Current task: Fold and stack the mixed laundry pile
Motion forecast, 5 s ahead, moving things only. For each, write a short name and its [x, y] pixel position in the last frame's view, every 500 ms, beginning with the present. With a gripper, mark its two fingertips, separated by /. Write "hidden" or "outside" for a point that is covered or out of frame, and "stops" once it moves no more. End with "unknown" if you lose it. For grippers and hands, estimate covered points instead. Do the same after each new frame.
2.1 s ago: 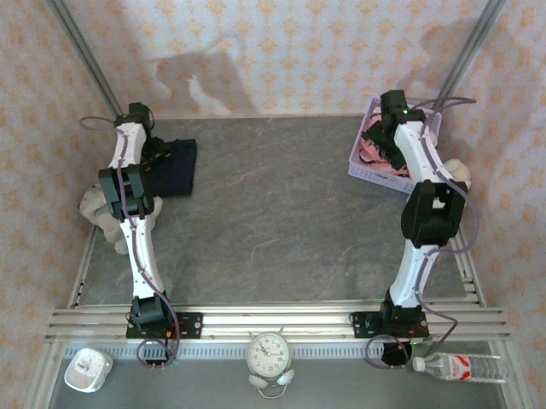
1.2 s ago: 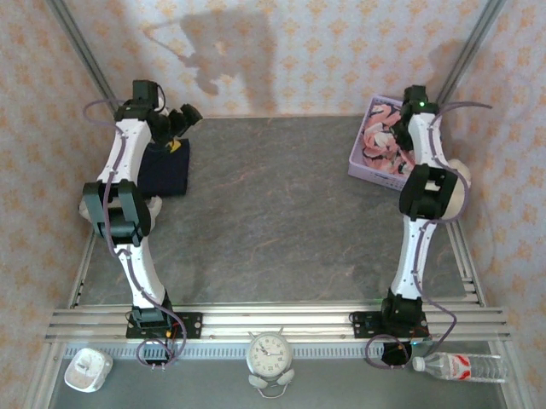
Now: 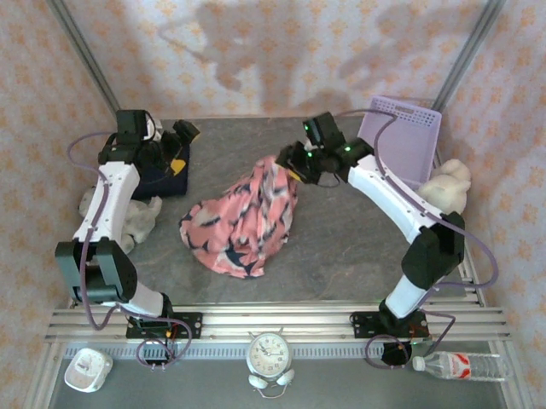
pink shark-print shorts: [244, 220] [242, 221] [242, 221] [250, 199] [259, 171] [253, 167] [235, 177] [258, 196] [258, 195] [257, 193] [256, 189]
robot's left gripper: [183, 161]/[198, 135] [182, 201]/[199, 177] [185, 252]/[199, 237] [189, 198]/[189, 198] [159, 96]/[159, 96] [182, 104]/[182, 104] [168, 92]/[168, 92] [214, 135]/[232, 115] [191, 183]/[215, 166] [192, 245]/[207, 230] [196, 244]/[200, 240]
robot's right gripper: [280, 162]/[291, 170] [269, 201]/[290, 204] [269, 234]/[269, 234] [282, 180]/[282, 180] [308, 131]/[308, 132] [309, 138]/[309, 138] [301, 157]/[301, 157] [330, 160]/[342, 172] [324, 208]/[340, 218] [326, 228]/[340, 239] [327, 232]/[329, 233]

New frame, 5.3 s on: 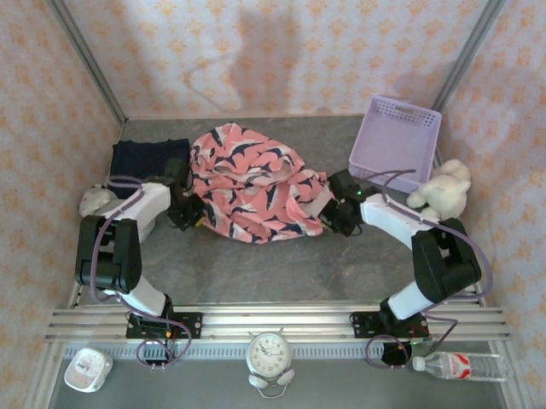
pink shark-print shorts: [255, 187] [254, 103] [255, 117] [270, 168] [271, 169] [265, 205] [265, 205] [269, 210] [273, 214] stops
purple plastic basket: [395, 144] [395, 144] [395, 144] [395, 144] [395, 144] [395, 144] [395, 144] [399, 147] [403, 151] stops
cream plush toy: [443, 192] [443, 192] [443, 192] [443, 192] [443, 192] [443, 192] [443, 192] [449, 196] [456, 201] stops
robot's left gripper: [201, 220]/[201, 220] [193, 50]/[193, 50] [200, 203]/[214, 189] [215, 197]/[229, 185] [244, 219]/[255, 213] [214, 235]/[232, 227] [208, 181]/[220, 172] [210, 190]/[222, 181] [214, 190]/[225, 181] [216, 185]/[228, 176] [217, 193]/[229, 184]
robot's right gripper: [328, 224]/[328, 224] [333, 69]/[333, 69] [343, 195]/[358, 215] [330, 185]/[344, 198] [316, 192]/[324, 196] [309, 248]/[319, 250] [283, 147]/[295, 151] [291, 149]/[296, 152] [337, 184]/[339, 186] [288, 128]/[302, 137] [274, 141]/[274, 142]

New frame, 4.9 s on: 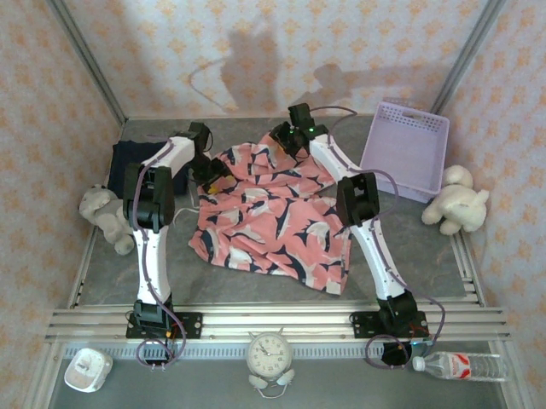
pink shark-print shorts: [274, 215] [275, 213] [276, 213] [276, 213] [276, 213] [276, 214] [277, 195] [279, 176] [269, 165] [264, 160] [280, 196]
robot's left gripper: [217, 190]/[229, 181] [216, 197]/[228, 188] [215, 190]/[229, 179] [209, 176]/[224, 164] [198, 249]/[217, 238] [199, 261]/[213, 252] [207, 244]/[207, 244] [208, 183]/[208, 183] [190, 142]/[203, 126] [215, 175]/[229, 165] [227, 220]/[243, 211]
robot's right gripper: [272, 138]/[279, 145] [294, 141]/[294, 141] [311, 111]/[321, 125] [318, 183]/[336, 193] [333, 256]/[357, 265] [340, 277]/[351, 281] [334, 243]/[334, 243] [331, 165]/[331, 165] [300, 115]/[312, 128] [286, 150]/[300, 158] [312, 202]/[327, 210]

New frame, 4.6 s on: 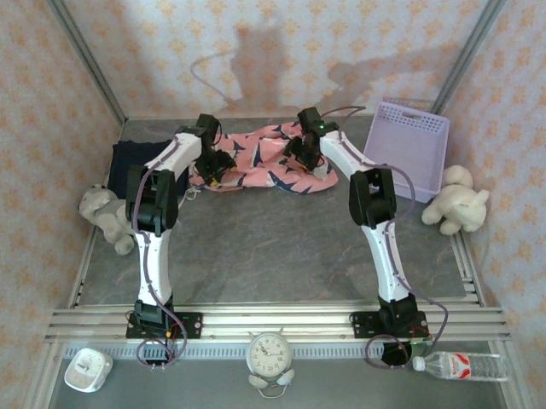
pink shark-print shorts: [264, 160] [283, 205] [283, 217] [284, 217] [286, 211] [288, 207] [288, 207] [282, 205] [274, 203] [268, 202] [274, 206]
robot's left gripper: [217, 181]/[231, 171] [227, 230]/[243, 222] [221, 190]/[241, 179] [232, 192]/[232, 192] [218, 177]/[218, 177] [202, 192]/[222, 181] [189, 217]/[216, 203] [206, 225]/[219, 220] [212, 209]/[214, 209] [220, 172]/[222, 172] [231, 171]/[232, 171]
robot's right gripper: [287, 157]/[302, 165] [318, 218]/[333, 226] [324, 189]/[342, 200] [335, 195]/[335, 195] [336, 161]/[336, 161] [322, 160]/[338, 171] [292, 190]/[310, 197] [284, 192]/[301, 198] [280, 211]/[281, 211] [260, 211]/[260, 212] [299, 194]/[307, 198]

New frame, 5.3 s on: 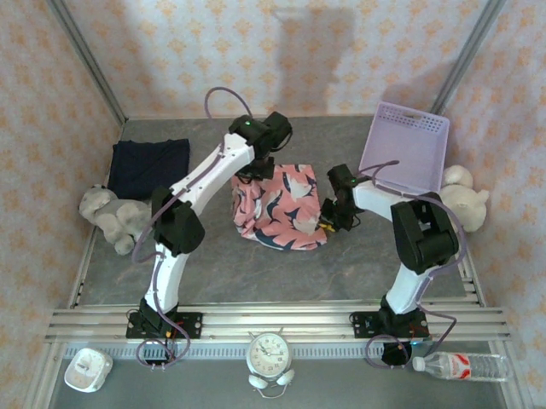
pink shark-print shorts: [278, 207] [288, 213] [286, 210] [285, 208] [284, 205] [276, 208] [265, 209] [259, 209] [258, 209] [253, 194] [246, 177]
robot's left gripper: [252, 176]/[253, 176] [288, 193]/[309, 194] [256, 180]/[283, 175] [257, 214]/[257, 214] [273, 237]/[274, 237] [249, 201]/[254, 200] [228, 220]/[233, 220] [215, 201]/[244, 197] [211, 214]/[239, 209] [220, 216]/[230, 214] [222, 180]/[222, 180]
robot's right gripper: [323, 225]/[327, 227] [323, 223]/[325, 224] [332, 207]/[340, 210] [293, 203]/[299, 206] [282, 185]/[289, 188] [285, 197]/[293, 199] [300, 236]/[308, 238] [297, 224]/[314, 228] [286, 213]/[309, 222] [282, 215]/[303, 224] [299, 189]/[325, 202]

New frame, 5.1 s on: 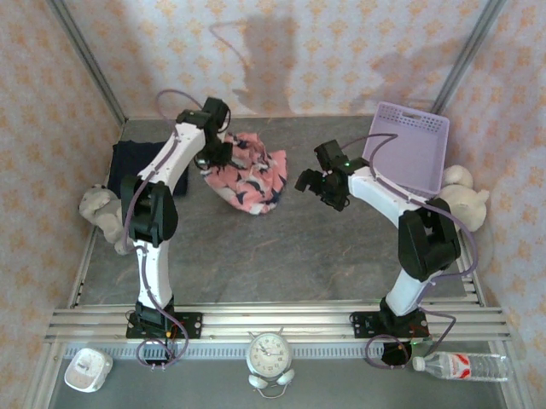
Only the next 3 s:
pink shark-print shorts: [245, 173] [213, 153] [171, 148] [159, 162] stops
robot's left gripper: [220, 165]/[220, 165] [195, 144]/[196, 144] [157, 138]/[157, 138] [92, 154]/[125, 148] [124, 171]/[155, 161] [159, 206]/[189, 202] [159, 196]/[189, 192]
robot's right gripper: [302, 189]/[328, 202] [303, 189]/[330, 201] [299, 188]/[325, 200] [298, 187]/[324, 198] [329, 186]/[358, 191] [358, 194]/[387, 196] [371, 193]/[400, 200]

